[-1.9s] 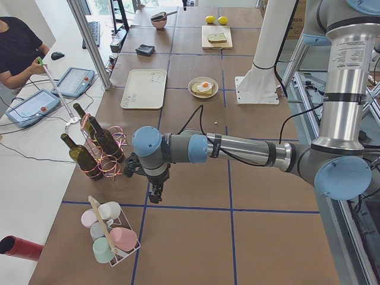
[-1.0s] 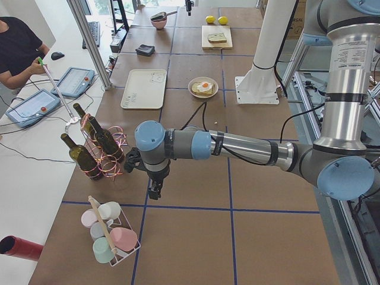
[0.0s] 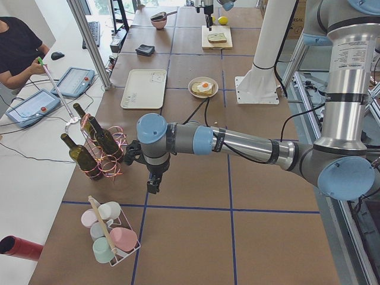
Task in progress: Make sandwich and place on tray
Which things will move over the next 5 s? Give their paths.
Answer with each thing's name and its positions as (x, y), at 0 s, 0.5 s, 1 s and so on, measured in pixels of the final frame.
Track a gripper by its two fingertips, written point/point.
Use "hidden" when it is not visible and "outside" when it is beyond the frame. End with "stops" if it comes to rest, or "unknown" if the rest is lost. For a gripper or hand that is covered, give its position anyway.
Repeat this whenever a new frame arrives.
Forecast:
plain bread slice: (217, 38) (217, 38) (217, 38) (217, 38) (217, 38) (217, 38) (214, 37) (209, 36) (208, 51) (207, 67) (206, 76)
robot's left gripper: (157, 190)/(165, 170) (157, 189)/(165, 169) (157, 190)/(165, 170) (157, 189)/(165, 169) (157, 190)/(165, 170) (157, 190)/(165, 170) (155, 191)/(164, 171) (155, 191)/(164, 171) (154, 188)/(163, 168) (151, 186)/(161, 167) (151, 187)/(161, 168)
robot's right gripper: (211, 32)/(209, 29) (214, 35)/(212, 33) (216, 37)/(214, 34) (216, 37)/(216, 35) (217, 37)/(216, 35) (217, 37)/(216, 37) (217, 35)/(216, 35) (211, 32)/(211, 32) (205, 45)/(205, 45) (209, 65)/(209, 65) (208, 76)/(208, 75)

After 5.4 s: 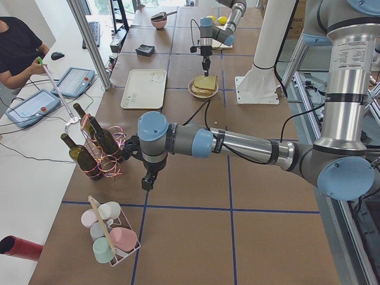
robot's left gripper: (151, 187)/(161, 168) (151, 187)/(161, 168) (150, 187)/(161, 168) (152, 182)/(163, 163) (159, 163)/(167, 145) (175, 134)/(180, 118) (189, 110)/(190, 96) (197, 103)/(196, 92) (200, 101)/(200, 95) (203, 100)/(202, 96) (204, 100)/(204, 96)
robot's right gripper: (206, 78)/(207, 78) (204, 78)/(204, 78) (205, 80)/(205, 80) (204, 80)/(206, 79) (200, 72)/(204, 71) (196, 64)/(198, 63) (191, 53)/(192, 51) (189, 41)/(189, 39) (189, 35)/(188, 33) (189, 30)/(186, 26) (189, 30)/(186, 26)

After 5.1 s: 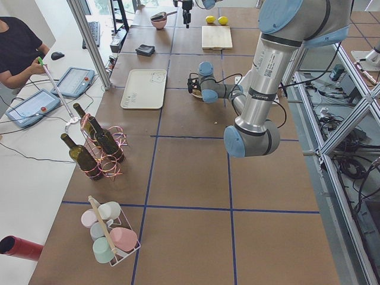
plain bread slice: (204, 84) (204, 84) (204, 84) (204, 84) (196, 82) (181, 75) (168, 75) (157, 77) (145, 79) (144, 80) (143, 81)
round cream plate: (203, 87) (203, 87) (203, 87) (203, 87) (196, 85) (181, 78) (169, 78) (157, 80) (146, 82) (145, 83) (144, 84)
bread slice with fried egg: (203, 88) (203, 88) (203, 88) (203, 88) (196, 85) (181, 78) (169, 78) (157, 80) (146, 82) (145, 83) (144, 85)
robot's left gripper: (205, 100)/(204, 96) (205, 100)/(205, 97) (205, 100)/(205, 97) (205, 99)/(205, 98) (202, 94)/(201, 93) (192, 88)/(192, 87) (174, 85)/(173, 84) (161, 90)/(160, 89) (158, 90)/(157, 89) (155, 91)/(155, 91) (155, 92)/(154, 90)

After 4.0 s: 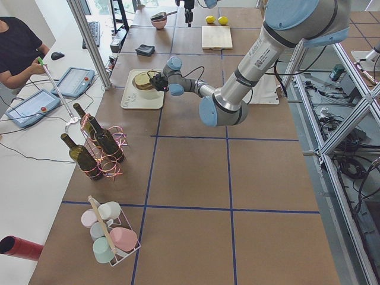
robot's left gripper: (158, 90)/(157, 89) (155, 91)/(155, 91) (155, 92)/(154, 90) (155, 90)/(153, 87) (161, 98)/(159, 94) (170, 118)/(169, 113) (163, 155)/(166, 148) (157, 193)/(162, 184) (169, 199)/(174, 182) stops
robot's right gripper: (191, 29)/(188, 25) (191, 29)/(188, 25) (191, 29)/(188, 25) (191, 28)/(188, 25) (191, 28)/(188, 24) (190, 25)/(188, 21) (190, 18)/(188, 14) (190, 9)/(187, 5) stops

